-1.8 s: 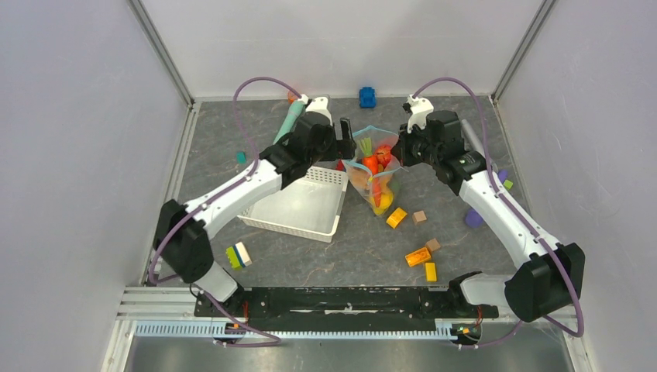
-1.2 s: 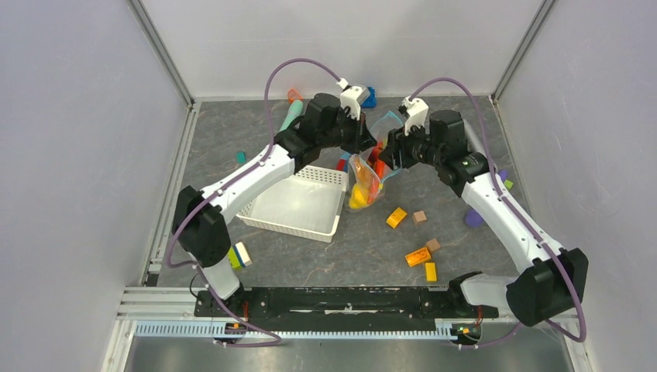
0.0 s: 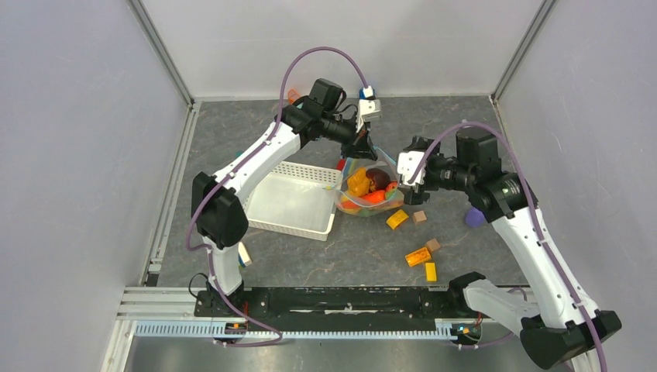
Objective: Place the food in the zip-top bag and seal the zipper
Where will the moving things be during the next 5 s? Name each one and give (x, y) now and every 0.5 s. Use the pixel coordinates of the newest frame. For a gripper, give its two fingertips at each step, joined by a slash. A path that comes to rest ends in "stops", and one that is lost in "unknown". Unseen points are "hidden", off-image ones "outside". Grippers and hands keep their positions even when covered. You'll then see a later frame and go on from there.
robot's left gripper: (377, 158)/(377, 158) (377, 160)/(377, 160) (377, 147)/(378, 171) (331, 146)/(340, 172) (329, 165)/(338, 188) (343, 172)/(345, 181) (347, 175)/(347, 175) (344, 174)/(344, 174) (345, 173)/(345, 173) (344, 178)/(344, 178) (344, 180)/(344, 180)
robot's right gripper: (398, 186)/(402, 151) (390, 183)/(392, 156) (392, 169)/(392, 169) (402, 162)/(402, 162) (404, 161)/(404, 161) (405, 162)/(405, 162) (410, 158)/(410, 158) (424, 153)/(424, 153) (406, 163)/(419, 130) (353, 171)/(352, 138) (340, 180)/(336, 164)

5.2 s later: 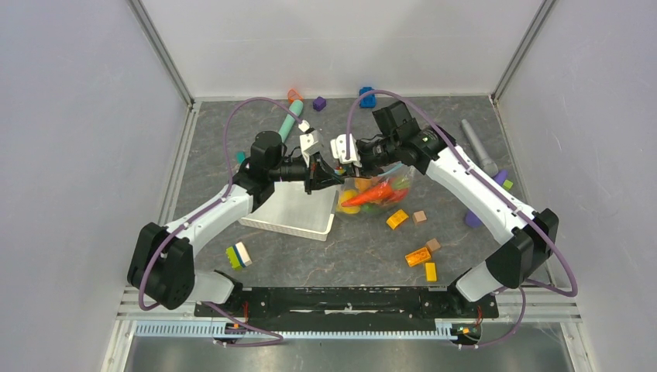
clear zip-top bag of toy food: (375, 187) (375, 187) (374, 187) (374, 186) (374, 184) (376, 185) (378, 184) (383, 178) (397, 154) (432, 131) (436, 132)
robot's left gripper: (344, 180)/(344, 180) (344, 180)/(344, 180) (341, 179)/(341, 179) (339, 179)/(339, 179) (339, 177)/(339, 177) (339, 177)/(339, 177) (338, 176)/(338, 176) (328, 162)/(342, 182) (314, 146)/(335, 161) (285, 143)/(313, 149) (264, 153)/(293, 152)
robot's right gripper: (339, 176)/(338, 169) (339, 172)/(339, 172) (342, 169)/(342, 169) (357, 162)/(357, 162) (382, 156)/(382, 156) (402, 155)/(402, 155) (420, 152)/(420, 152) (433, 147)/(433, 147) (443, 119)/(443, 119) (487, 112)/(487, 112) (473, 116)/(503, 113)

